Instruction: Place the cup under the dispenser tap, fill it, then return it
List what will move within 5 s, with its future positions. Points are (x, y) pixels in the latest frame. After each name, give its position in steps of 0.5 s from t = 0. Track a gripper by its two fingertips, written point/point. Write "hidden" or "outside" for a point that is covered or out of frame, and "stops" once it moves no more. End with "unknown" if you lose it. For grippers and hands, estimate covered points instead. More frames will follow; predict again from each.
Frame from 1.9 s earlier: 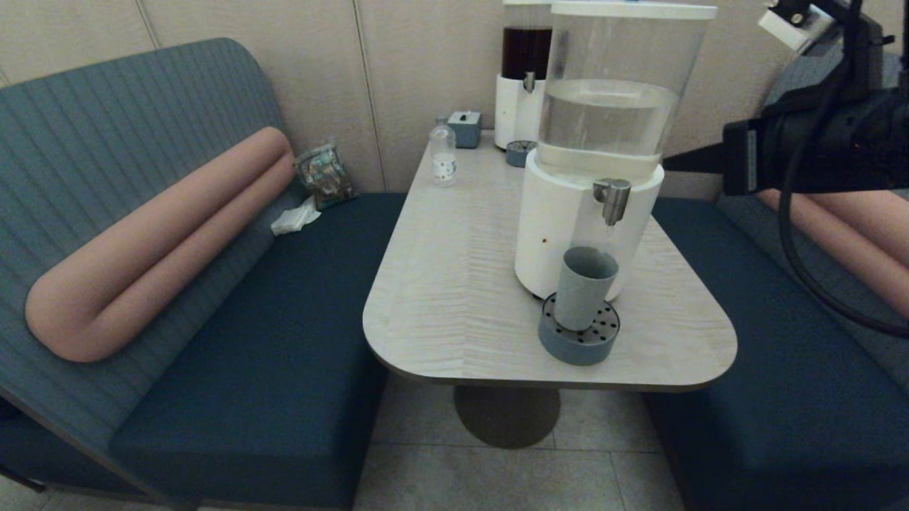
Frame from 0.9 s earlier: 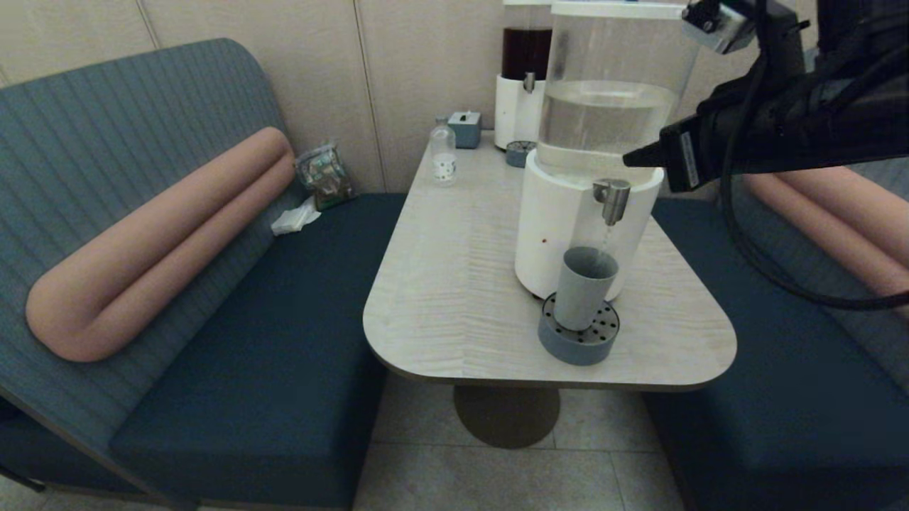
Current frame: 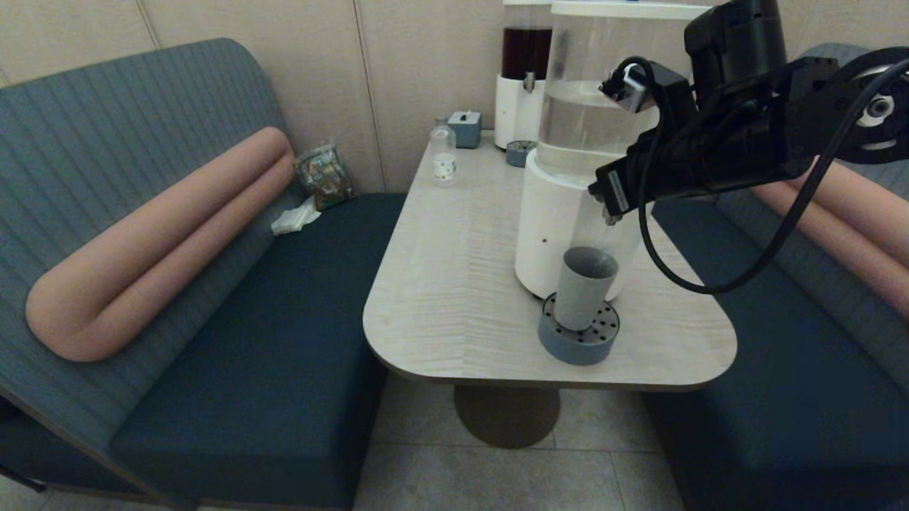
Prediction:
robot's right gripper: (590, 183)/(591, 182) (593, 178)/(595, 177) (598, 176)/(599, 175) (600, 176)/(601, 176) (611, 174)/(612, 173) (614, 171)/(616, 171) (660, 118)/(661, 118) outside outside stops

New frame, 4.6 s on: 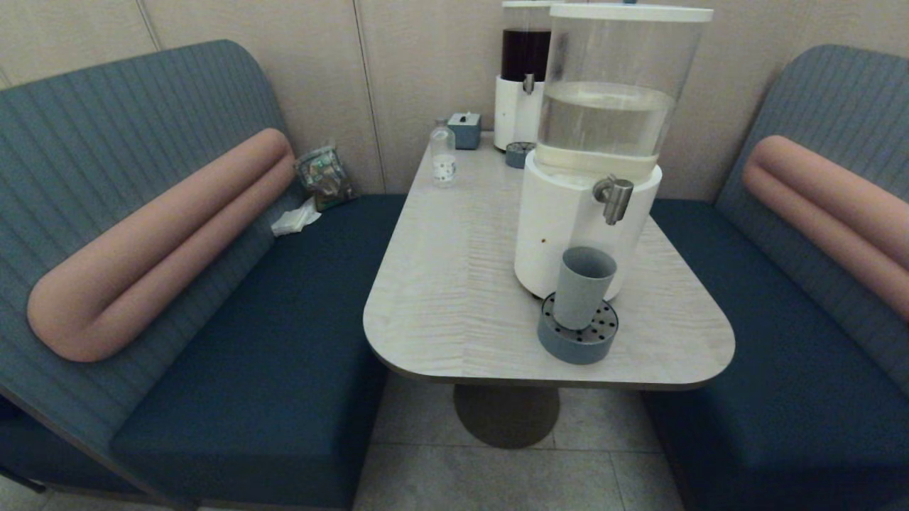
robot's left gripper: outside outside outside outside outside outside (223, 261)/(224, 262) (345, 297)/(346, 297) (406, 296)/(407, 297) (470, 323)/(471, 323) (520, 329)/(521, 330)

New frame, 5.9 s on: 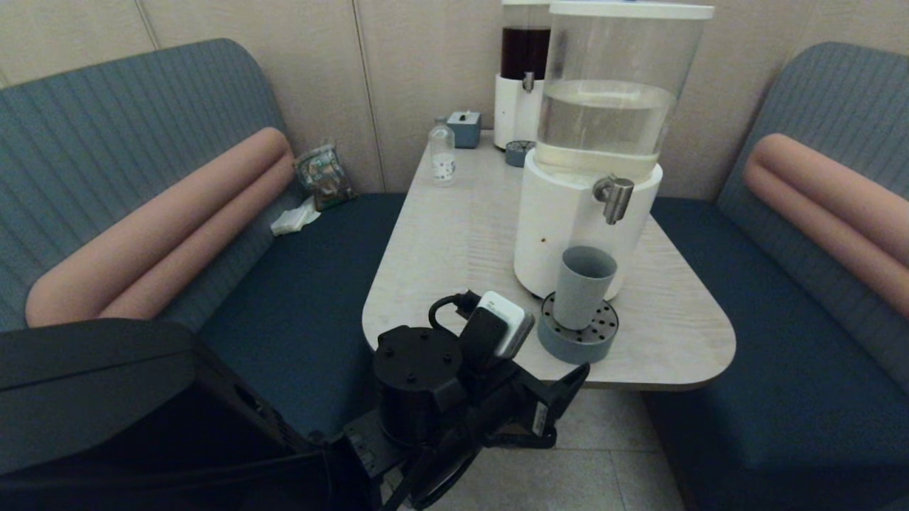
grey cup: (584, 288) (584, 288) (584, 288) (584, 288) (583, 288) (582, 287) (581, 286) (579, 284) (574, 280) (556, 270) (524, 257)
robot's left gripper: (531, 326)/(588, 364) (539, 324)/(607, 367) (550, 304)/(621, 342) (546, 294)/(614, 326) (549, 285)/(616, 313) (541, 276)/(605, 302) (546, 268)/(609, 293) (544, 265)/(607, 288) (555, 269)/(594, 284) (552, 265)/(589, 279) (524, 262)/(564, 276)

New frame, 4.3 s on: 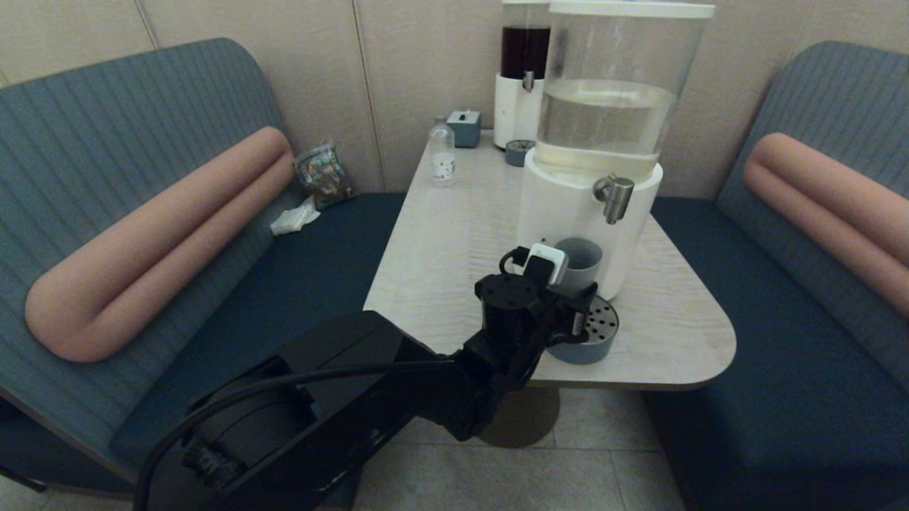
grey cup: (571, 277) (539, 263) (507, 250) (450, 239) (430, 252) (428, 266) stops
robot's left gripper: (556, 268)/(593, 282) (540, 267)/(579, 281) (490, 249)/(529, 261) (427, 234)/(464, 241) (413, 247)/(446, 253) (413, 263)/(444, 268) (408, 263)/(450, 269) (399, 242)/(451, 249) (377, 179)/(441, 188) (241, 52)/(335, 67) (1, 43)/(7, 42)

